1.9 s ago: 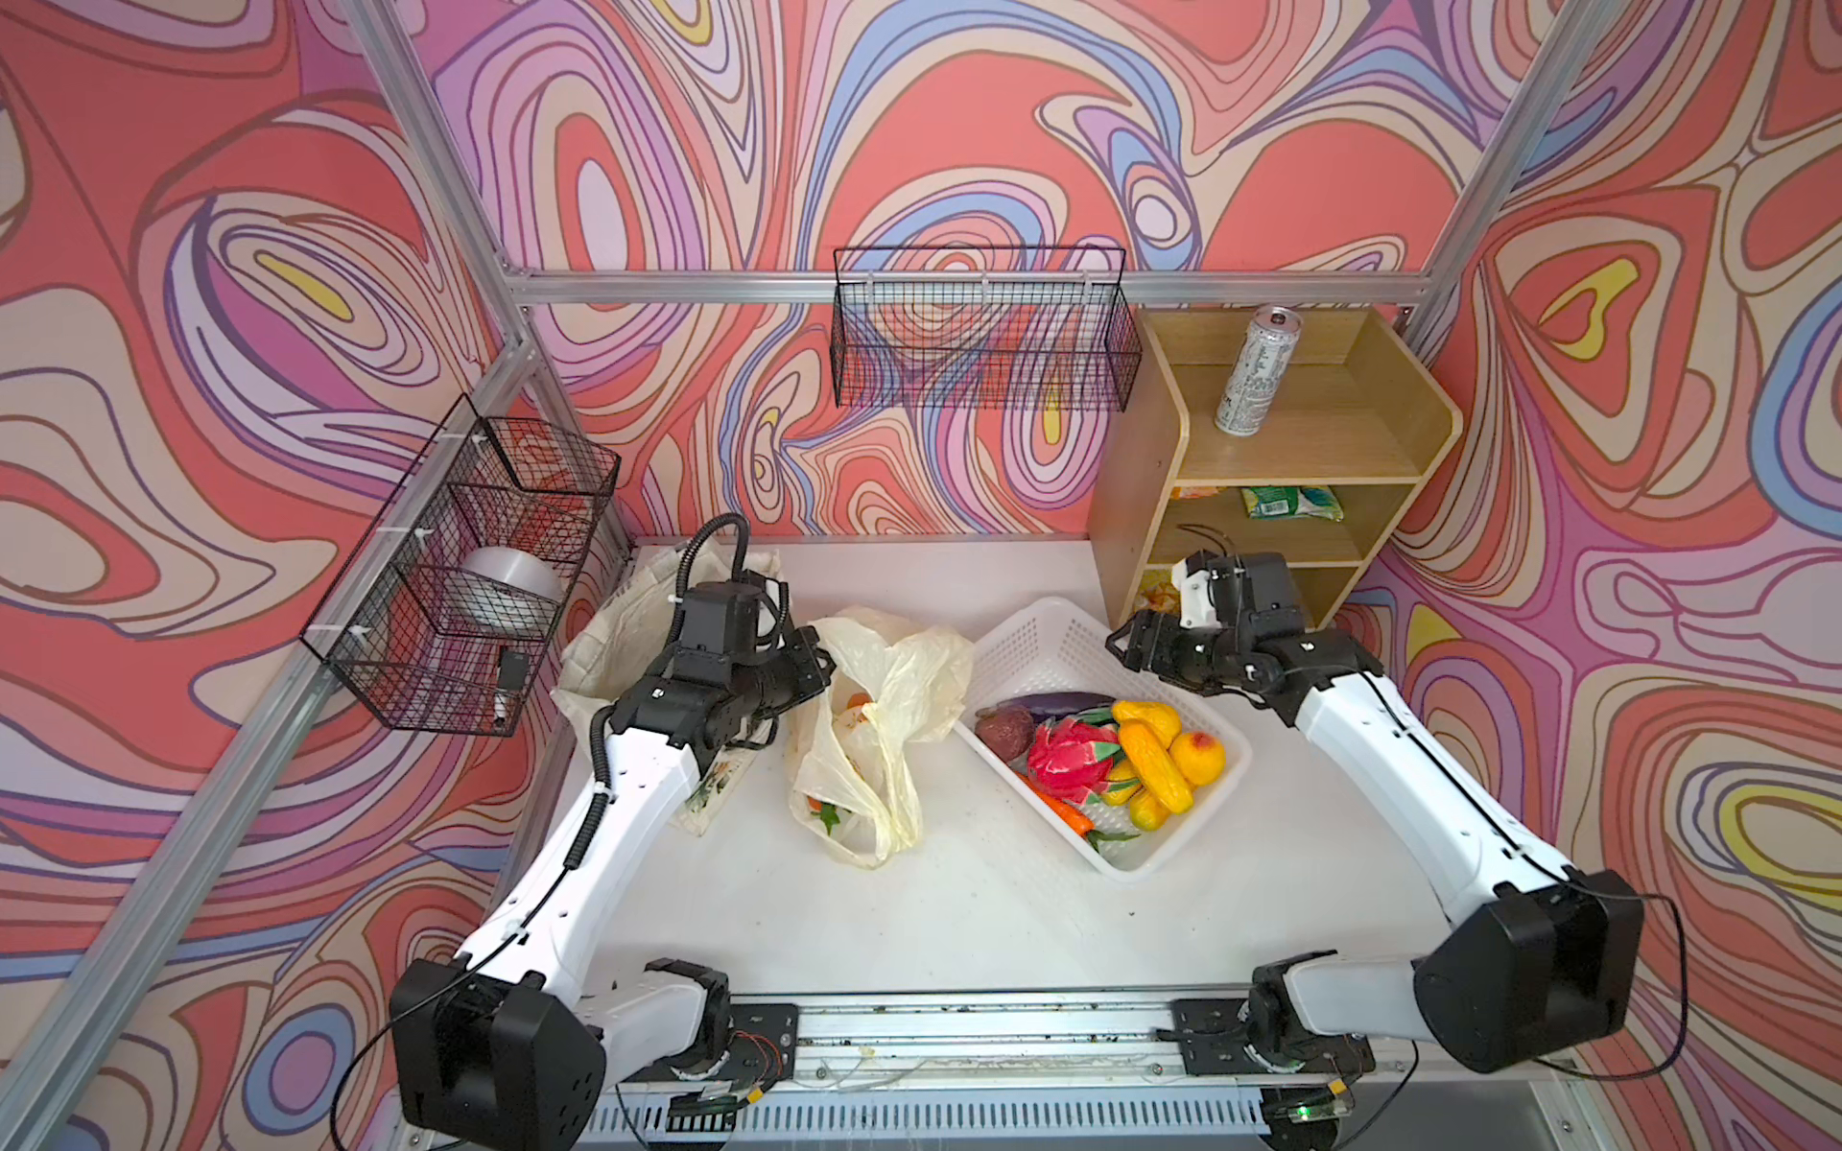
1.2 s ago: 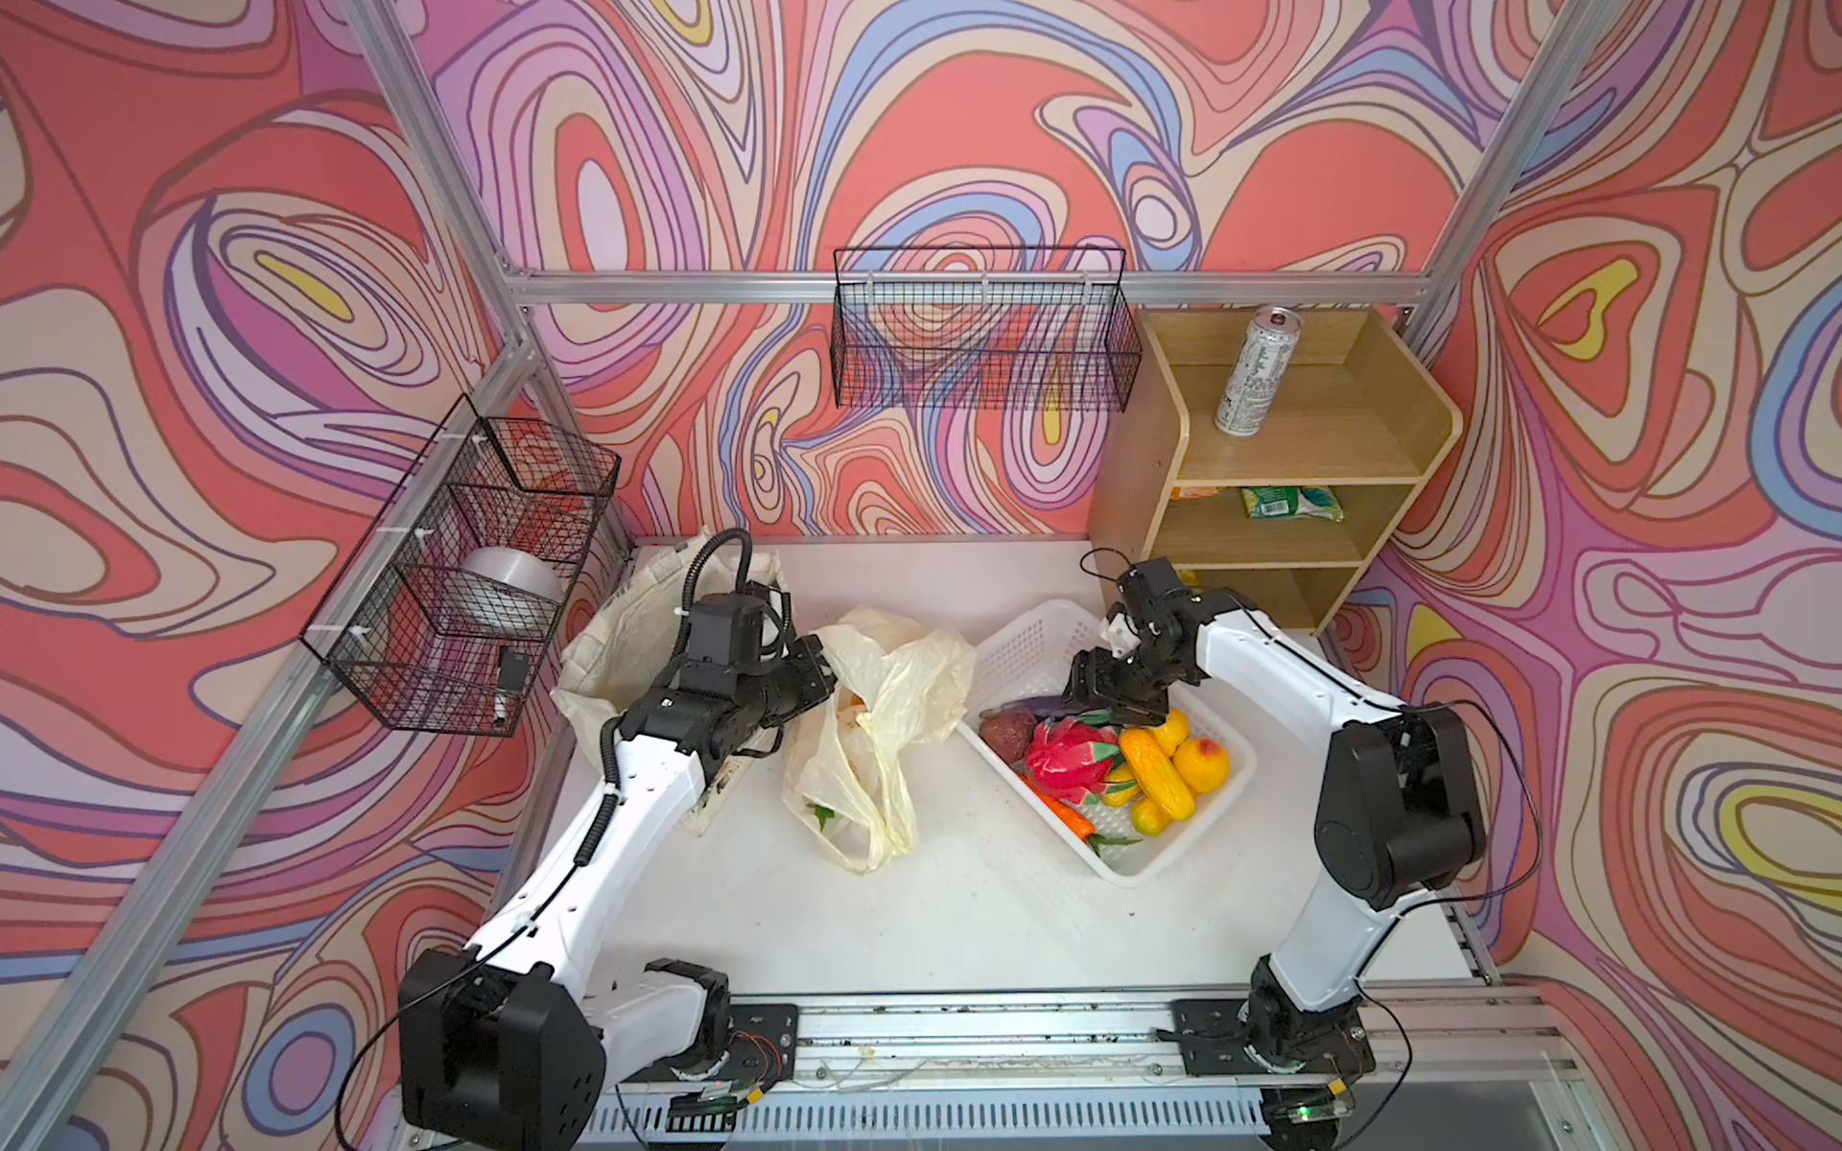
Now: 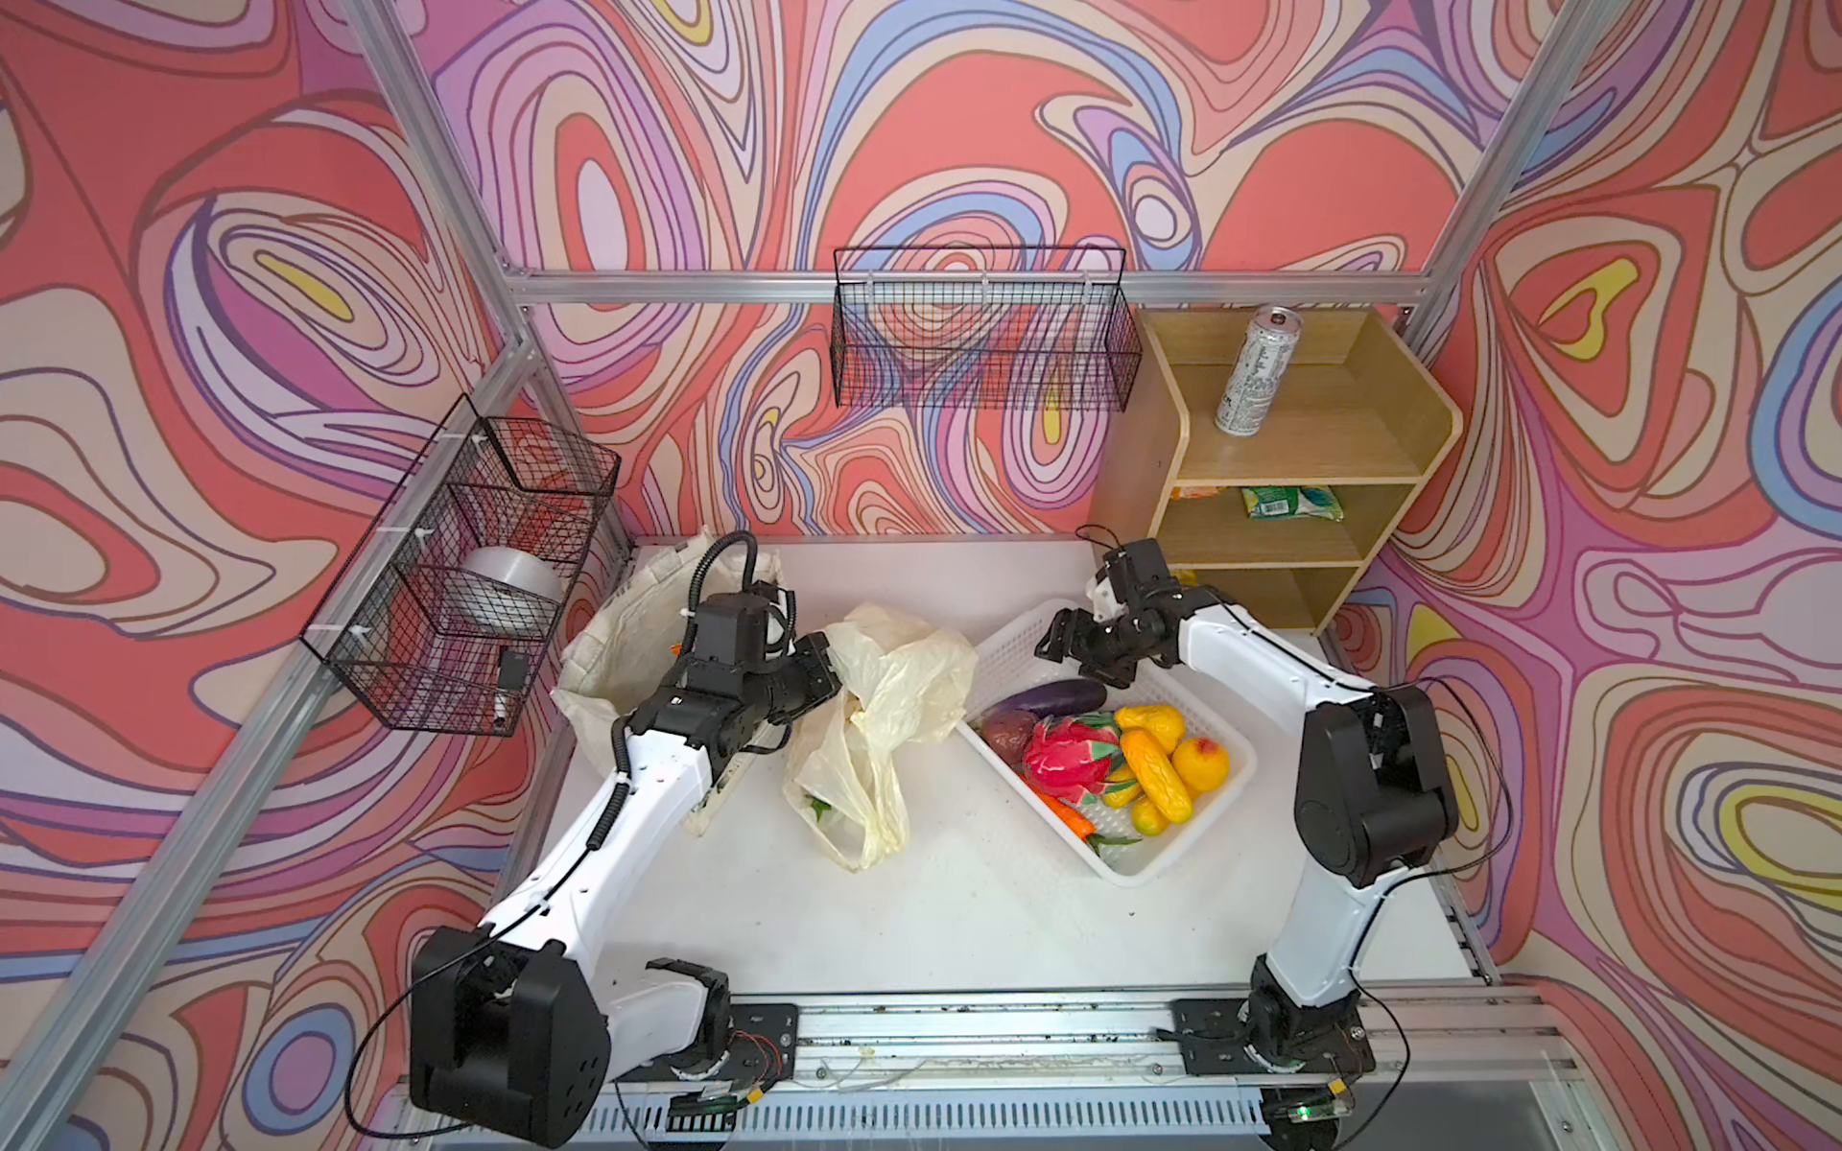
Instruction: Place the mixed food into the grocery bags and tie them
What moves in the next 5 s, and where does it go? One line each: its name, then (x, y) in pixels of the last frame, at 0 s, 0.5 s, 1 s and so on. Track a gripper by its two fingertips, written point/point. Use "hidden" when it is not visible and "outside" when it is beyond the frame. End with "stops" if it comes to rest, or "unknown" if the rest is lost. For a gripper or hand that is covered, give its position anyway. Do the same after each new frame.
white plastic basket: (1105, 734) (1105, 734) (1085, 725) (1080, 723) (1075, 720) (1074, 719) (1068, 715) stops
purple eggplant: (1045, 699) (1042, 699) (1013, 688) (1003, 680) (992, 672) (995, 668) (987, 664) (977, 661) (971, 664) (966, 673) hidden
pink dragon fruit: (1071, 757) (1071, 757) (1050, 745) (1044, 740) (1037, 735) (1036, 734) (1028, 727) (1017, 720) (1010, 722) stops
dark red round fruit: (1004, 731) (1004, 731) (987, 725) (981, 723) (974, 720) (973, 719) (964, 715) (954, 710) stops
slim orange carrot: (1074, 820) (1074, 820) (1062, 806) (1059, 802) (1057, 798) (1056, 797) stops
long yellow squash: (1154, 771) (1154, 771) (1137, 757) (1134, 752) (1132, 746) (1131, 745) (1120, 743) (1105, 741) stops
yellow-orange peach: (1203, 763) (1203, 763) (1186, 734) (1177, 730) (1167, 726) (1166, 725) (1157, 720) (1147, 713) (1139, 714) hidden (1137, 716)
yellow lemon: (1157, 725) (1157, 725) (1140, 699) (1132, 699) (1124, 699) (1123, 697) (1114, 693) (1104, 689) (1098, 691) hidden (1097, 688)
yellow vegetable with green end: (1140, 803) (1140, 803) (1120, 786) (1116, 780) (1112, 775) (1111, 774) (1104, 771) stops
robot's left gripper: (850, 663)/(850, 663) (850, 663)/(850, 663) (849, 663)/(849, 663) (849, 664)/(849, 664) (849, 665)/(849, 664) (849, 667)/(849, 667) (848, 667)/(848, 667) (848, 669)/(848, 669) (844, 669)/(844, 669) (807, 650)/(807, 650) (793, 647)/(793, 647)
robot's right gripper: (1037, 652)/(1078, 670) (1048, 679)/(1099, 703) (1029, 662)/(1068, 690) (1014, 648)/(1049, 681) (998, 624)/(1022, 651) (1005, 639)/(1032, 670) (991, 631)/(1023, 670) (984, 617)/(1001, 648) (974, 643)/(1003, 667) (964, 693)/(1005, 677) (935, 723)/(978, 684)

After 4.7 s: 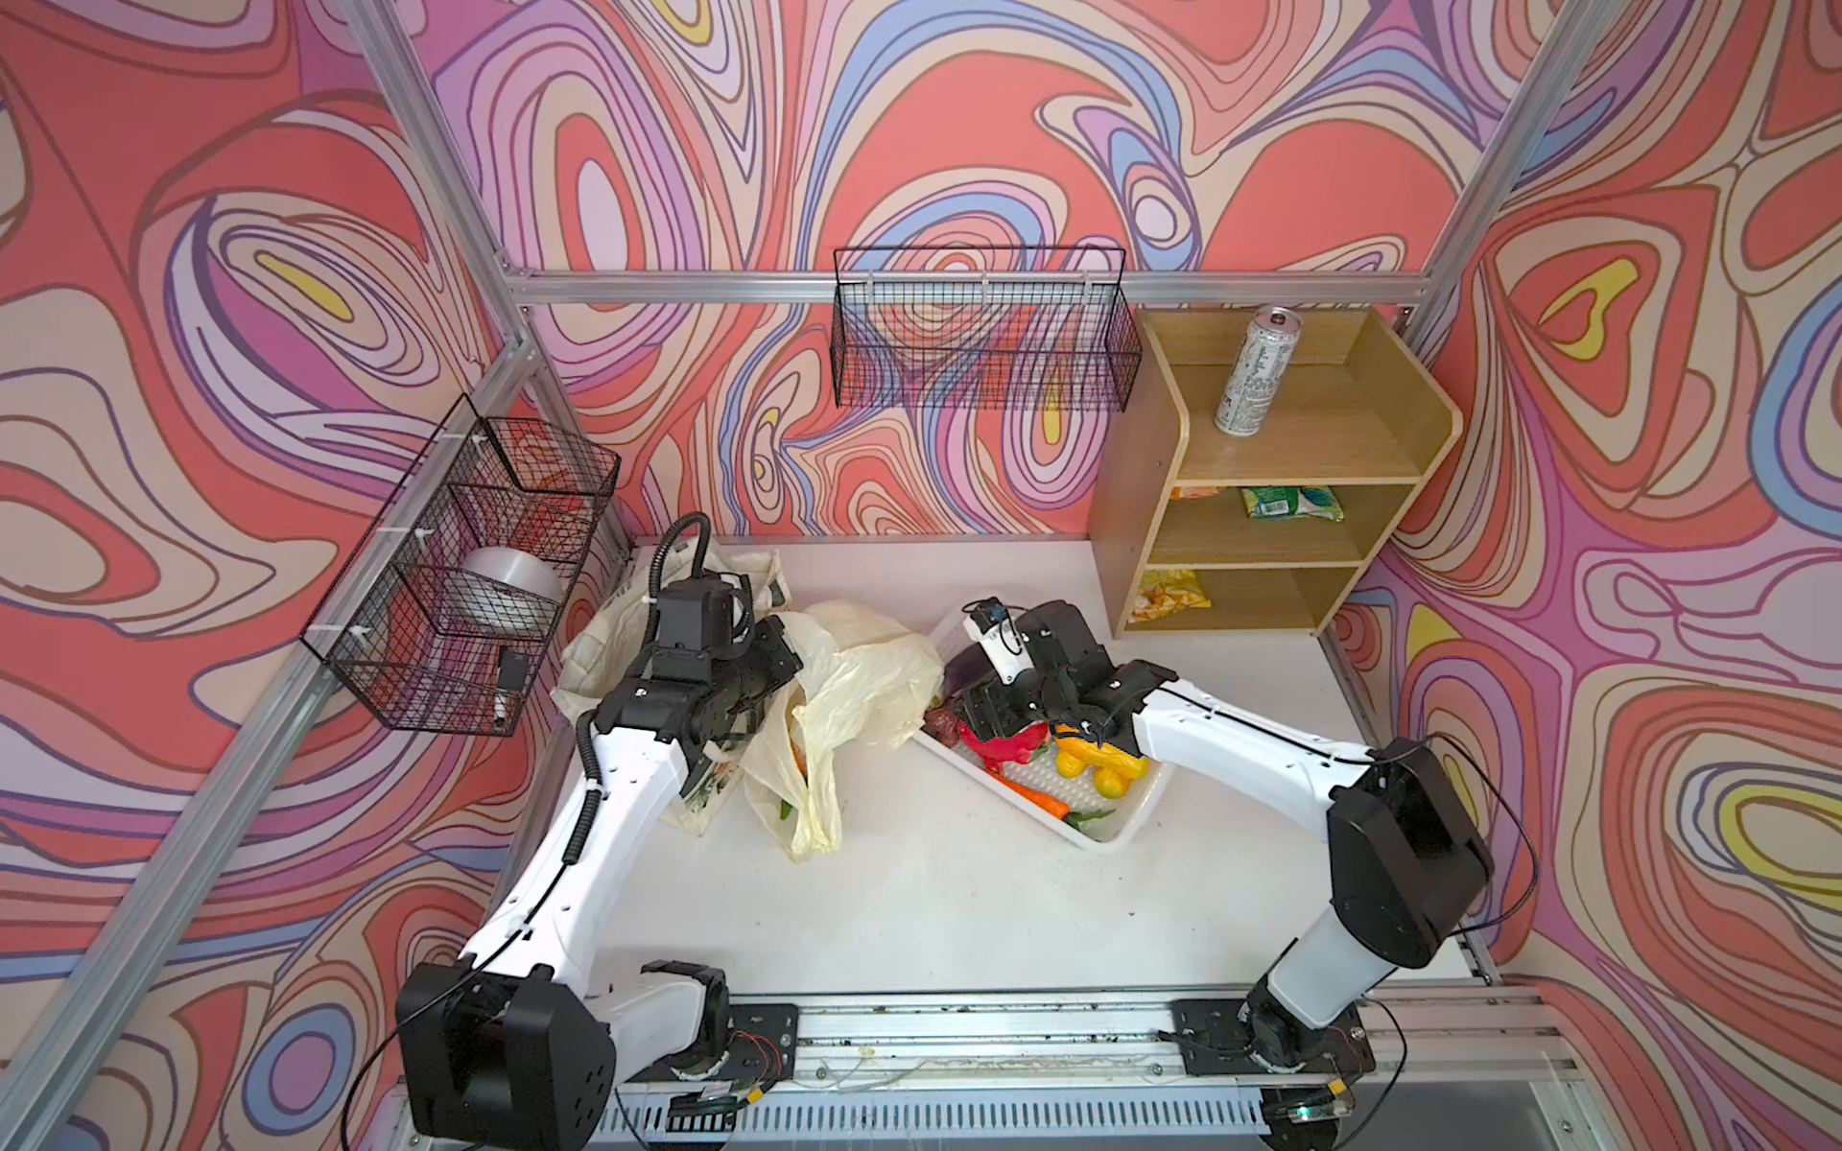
cream plastic bag with orange print: (835, 711) (835, 711) (849, 696) (852, 700) (852, 702) (854, 704) (869, 705) (882, 712) stops
purple eggplant: (964, 676) hidden hidden hidden (1006, 656) (1013, 629) (1002, 586) (976, 578) (949, 602) (924, 630) (912, 669)
orange carrot with green top: (789, 783) (797, 765) (832, 754) (825, 745) (823, 745) (823, 743) (827, 763) (839, 775) (856, 771) stops
robot's left gripper: (795, 645)/(795, 645) (792, 648)/(792, 648) (791, 648)/(791, 648) (792, 648)/(792, 648) (794, 651)/(794, 651) (802, 652)/(802, 652) (818, 648)/(818, 648) (889, 613)/(889, 613) (909, 624)/(909, 624) (905, 618)/(905, 618) (891, 608)/(891, 608)
robot's right gripper: (952, 706)/(997, 679) (932, 722)/(976, 681) (939, 643)/(985, 616) (943, 638)/(989, 619) (940, 617)/(958, 609) (967, 574)/(970, 573) (975, 511)/(977, 511) (994, 477)/(995, 477) (946, 557)/(947, 556) (927, 576)/(929, 575) (880, 605)/(931, 586)

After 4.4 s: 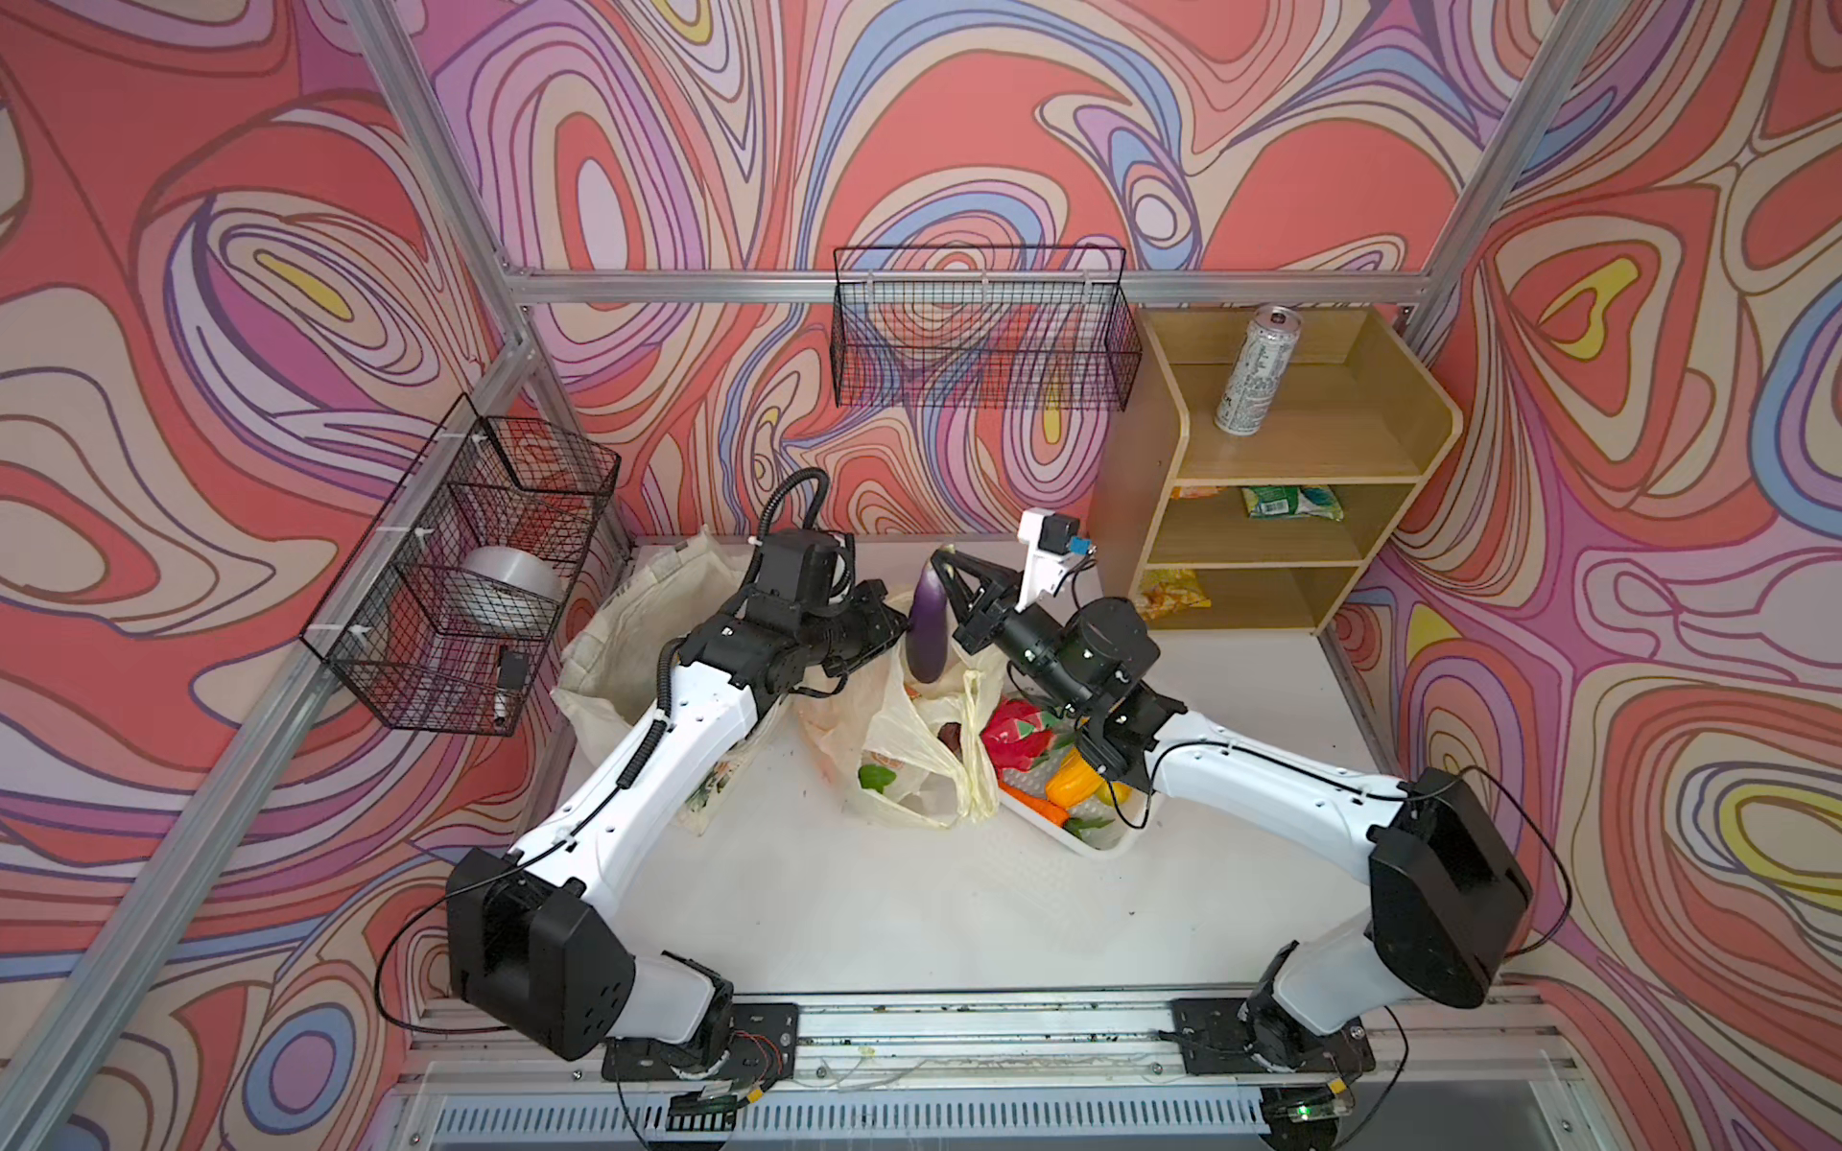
cream plastic bag with orange print: (895, 734) (894, 723) (893, 712) (898, 698) (911, 680) (924, 662) stops
white plastic basket: (1056, 728) (1056, 728) (1056, 728) (1067, 731) (1095, 737) (1123, 744) (1151, 748) stops
purple eggplant: (927, 622) (915, 661) (902, 701) (897, 730) (901, 744) (906, 757) (925, 808) stops
pink dragon fruit: (1013, 731) (1013, 731) (1013, 731) (1013, 731) hidden hidden hidden (1111, 740) stops
dark red round fruit: (950, 731) hidden hidden hidden hidden (1027, 699) (1048, 697) stops
slim orange carrot: (1039, 803) (1039, 803) (1039, 803) (1045, 807) (1061, 817) (1076, 827) (1086, 817) stops
orange carrot with green top: (869, 768) (857, 771) (845, 773) (846, 763) (869, 734) (891, 705) (900, 699) (903, 703) (904, 708) stops
long yellow squash: (1088, 768) (1088, 768) (1088, 768) (1099, 779) (1125, 807) (1152, 835) (1155, 817) (1154, 811) hidden hidden (1154, 814)
yellow-orange peach: hidden hidden hidden (1146, 728) hidden hidden (1240, 823) hidden hidden hidden (1232, 823)
yellow lemon: hidden hidden hidden (1097, 708) hidden hidden hidden hidden (1215, 763) stops
yellow vegetable with green end: (1117, 780) (1117, 780) (1117, 780) (1120, 791) (1128, 819) (1135, 846) (1160, 849) stops
robot's left gripper: (907, 620)/(907, 620) (896, 610)/(896, 610) (867, 621)/(867, 621) (855, 616)/(855, 616) (854, 614)/(854, 614) (853, 604)/(853, 604) (856, 602)/(856, 602) (858, 612)/(858, 612) (858, 621)/(858, 621) (830, 655)/(864, 630) (782, 714)/(841, 683)
robot's right gripper: (935, 556)/(937, 555) (883, 612)/(930, 594) (961, 566)/(1006, 563) (997, 727)/(1042, 725) (983, 808)/(1025, 794) (1018, 789)/(1026, 787) (1025, 776)/(1069, 774) (981, 791)/(1019, 781) (958, 854)/(1005, 836) (956, 793)/(957, 793) (956, 790)/(957, 789)

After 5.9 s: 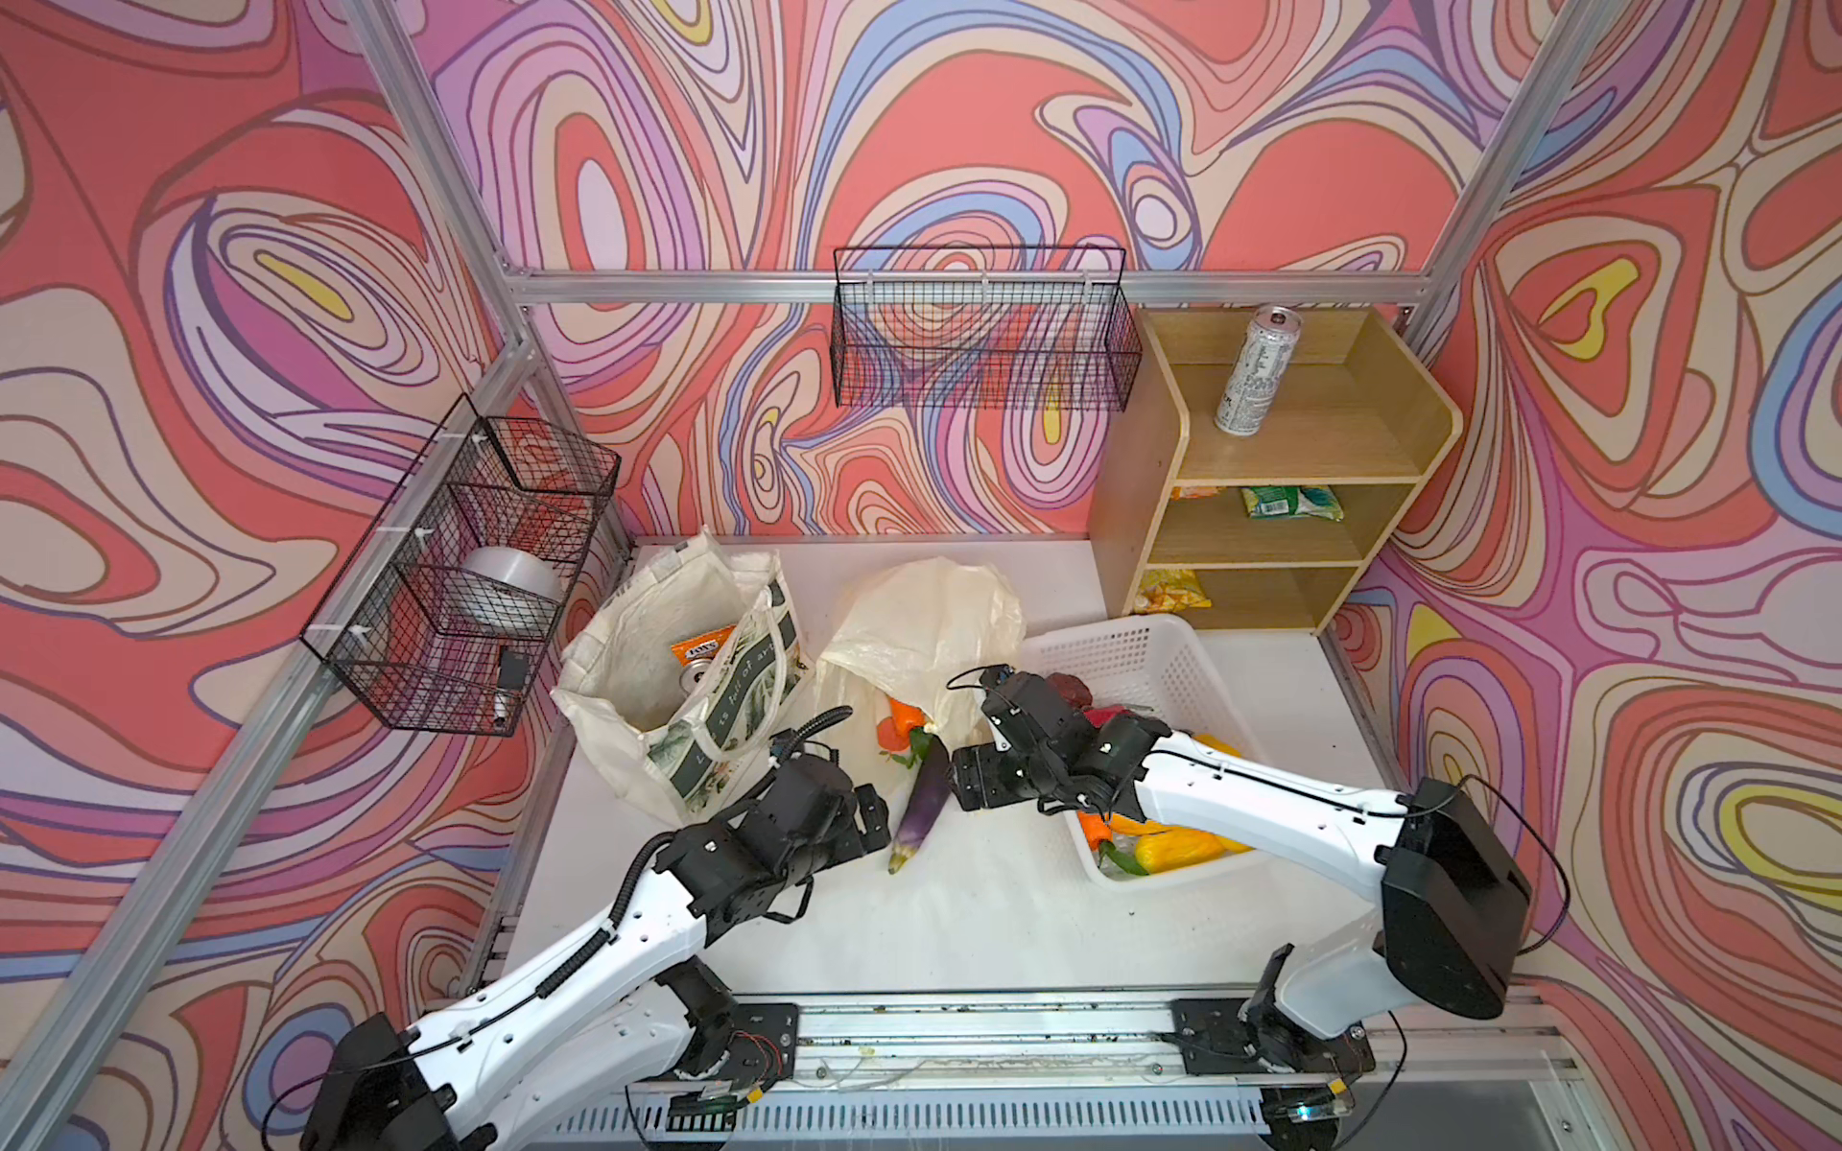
cream plastic bag with orange print: (921, 650) (921, 652) (921, 653) (921, 653) (921, 653) (922, 653) (916, 649) (904, 642) (904, 642) (919, 647) (913, 740)
purple eggplant: (921, 803) (929, 815) (938, 827) (943, 832) (945, 834) (934, 796) (921, 718) (930, 686) (930, 688) (930, 690) (941, 780)
orange carrot with green top: (907, 725) (901, 722) (895, 718) (892, 716) (892, 716) (890, 716) (887, 716) (887, 716) (887, 716) hidden (953, 800)
robot's left gripper: (822, 833)/(886, 807) (868, 821)/(868, 821) (895, 767)/(895, 767) (896, 768)/(896, 768) (897, 769)/(897, 769) (898, 771)/(898, 771) (901, 771)/(901, 771) (905, 769)/(905, 769) (905, 769)/(905, 769) (911, 741)/(911, 741) (875, 571)/(875, 571)
robot's right gripper: (949, 779)/(1002, 768) (952, 792)/(953, 791) (929, 772)/(982, 761) (927, 789)/(979, 782) (928, 850)/(979, 839) (946, 856)/(953, 854) (898, 741)/(936, 736) (949, 766)/(986, 760) (956, 736)/(1014, 730) (964, 714)/(965, 714) (969, 599)/(970, 599)

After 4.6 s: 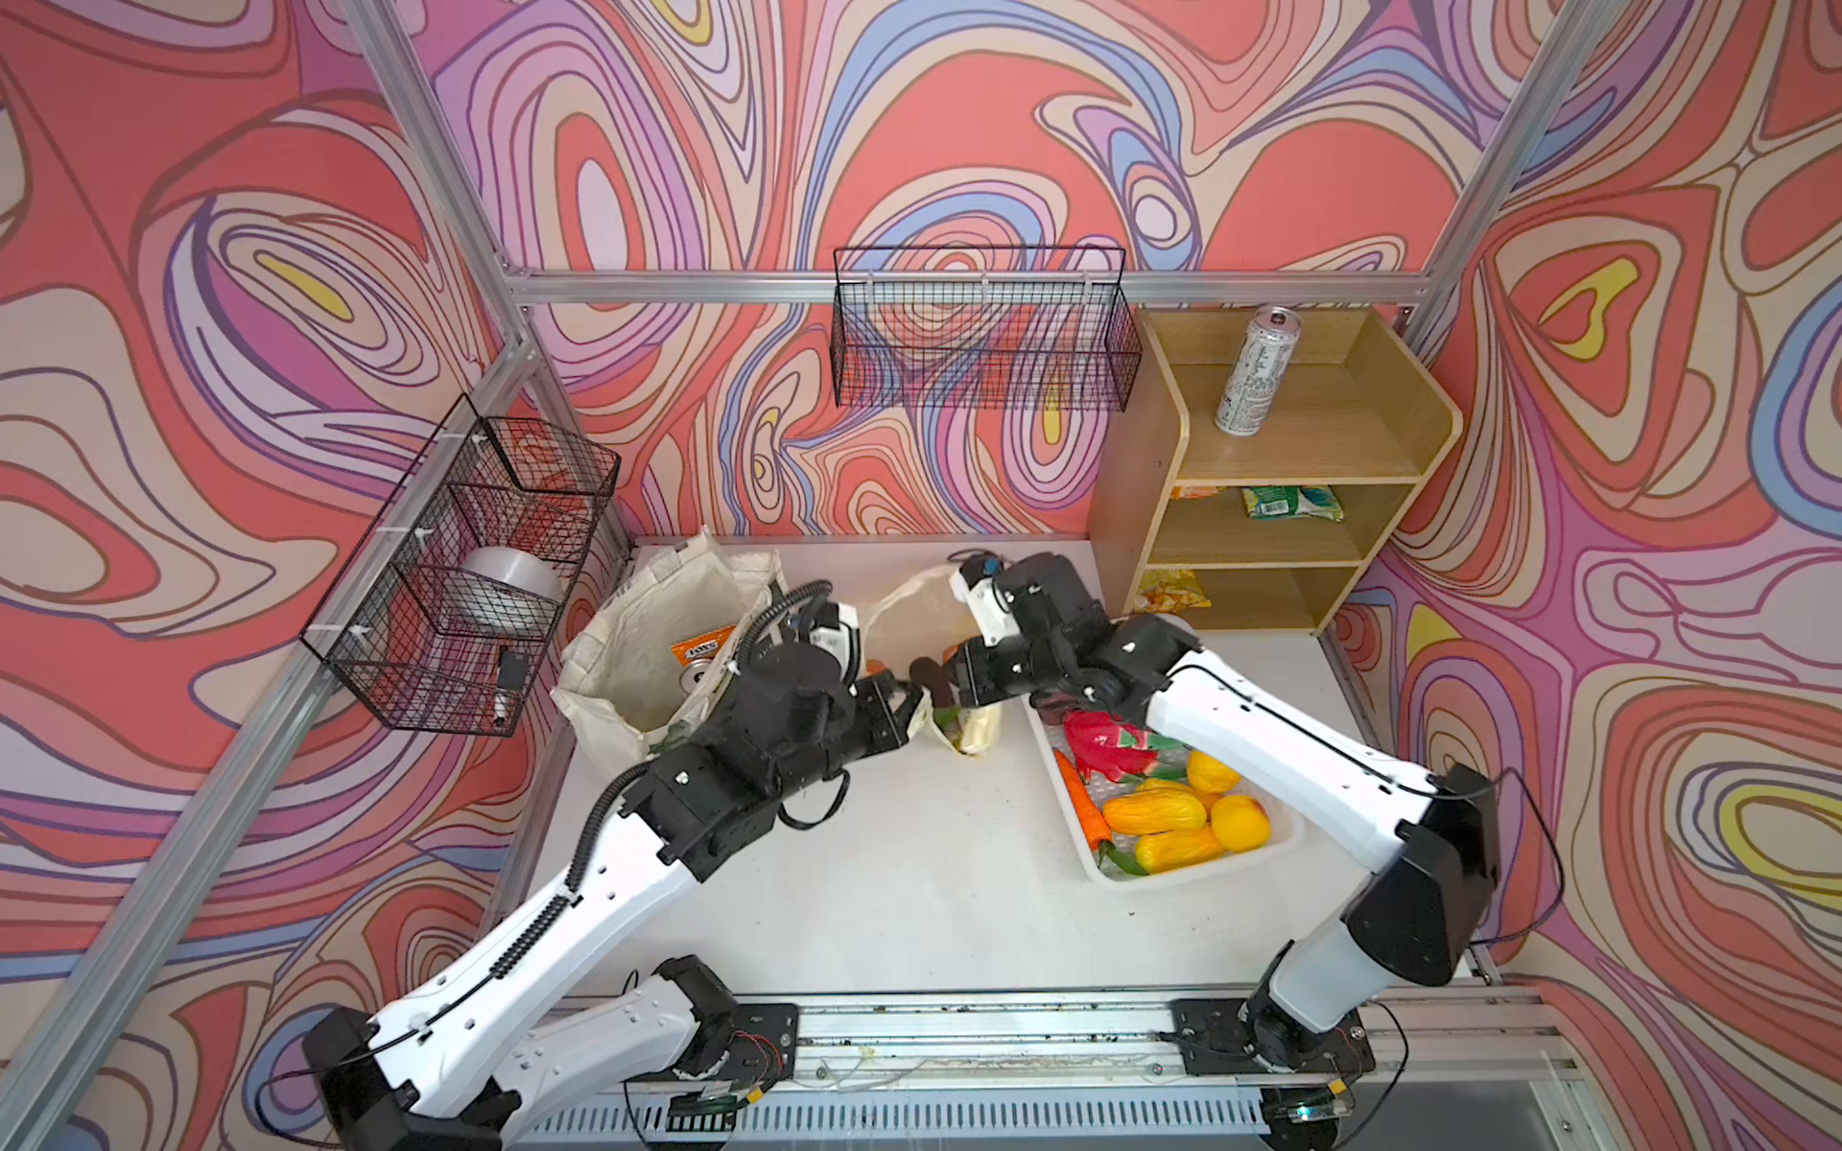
cream plastic bag with orange print: (927, 650) (910, 763) (892, 806) (898, 748) (908, 721) (919, 714) (917, 702) (915, 697) (917, 683) (923, 666) (929, 661)
purple eggplant: (930, 691) (944, 803) (872, 814) (891, 767) (909, 745) (928, 739) (929, 734) (929, 732) (930, 731) hidden hidden
orange carrot with green top: hidden (953, 800) (849, 791) hidden hidden (930, 708) (927, 706) (929, 707) (928, 708) hidden hidden
robot's left gripper: (922, 687)/(922, 687) (876, 591)/(876, 591) (880, 632)/(880, 632) (891, 576)/(891, 576) (872, 614)/(872, 614) (882, 612)/(918, 583) (866, 557)/(915, 521) (864, 556)/(912, 520) (819, 570)/(862, 535) (758, 597)/(822, 598) (799, 550)/(859, 574)
robot's right gripper: (944, 672)/(945, 671) (970, 622)/(980, 620) (980, 742)/(1022, 730) (933, 808)/(963, 790) (996, 636)/(1005, 634) (992, 607)/(1028, 602) (930, 623)/(968, 601) (855, 608)/(890, 578) (880, 564)/(880, 564) (891, 549)/(892, 549) (895, 525)/(895, 525)

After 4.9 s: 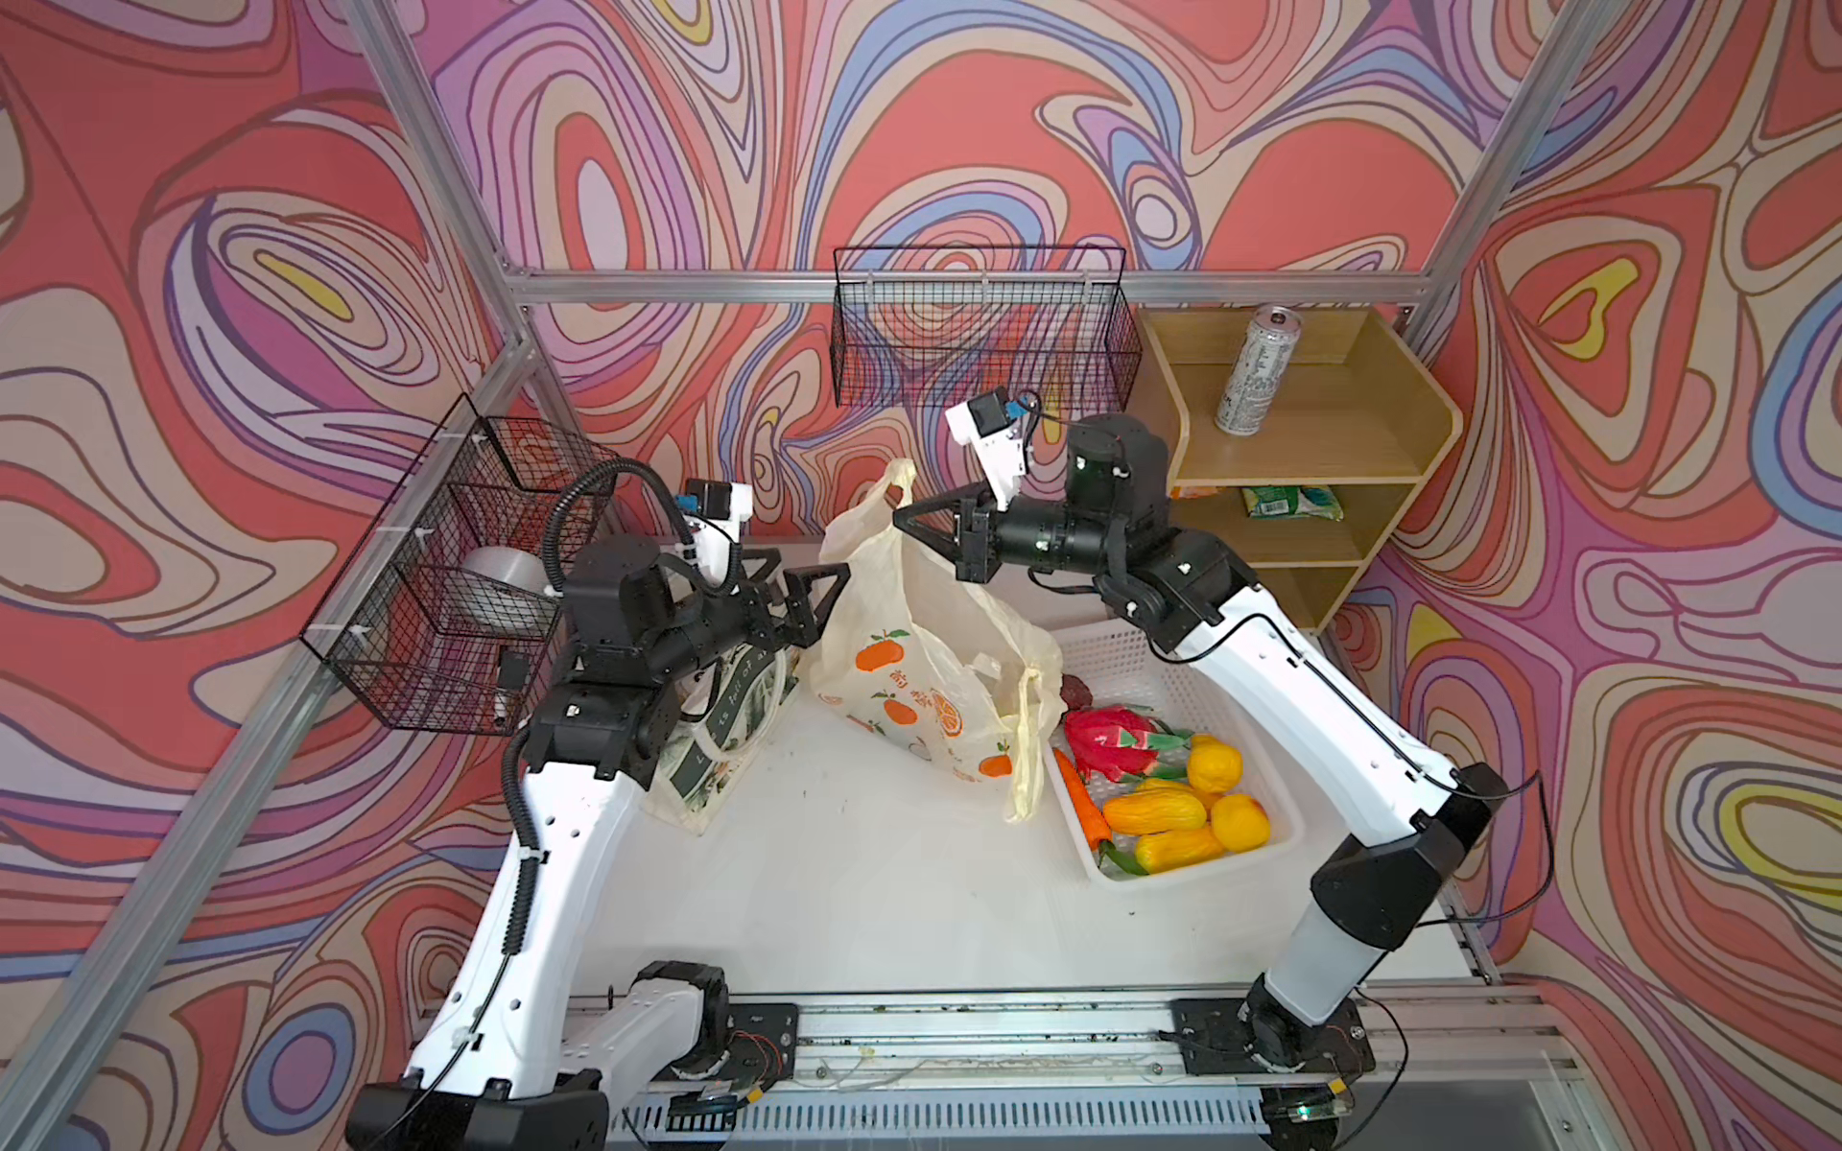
cream plastic bag with orange print: (930, 656) (928, 679) stops
robot's left gripper: (784, 554)/(845, 571) (845, 556)/(899, 594) (889, 578)/(894, 582) (894, 602)/(894, 602) (903, 607)/(903, 608) (847, 613)/(895, 652) (893, 585)/(928, 618) (916, 639)/(929, 650) (913, 625)/(913, 625) stops
robot's right gripper: (895, 517)/(896, 517) (888, 549)/(889, 548) (883, 559)/(893, 548) (902, 554)/(932, 520) (862, 529)/(867, 523) (886, 536)/(886, 536) (883, 551)/(883, 551) (880, 552)/(881, 552) (928, 565)/(956, 542) (1027, 700)/(1078, 693) (1036, 691)/(1038, 691)

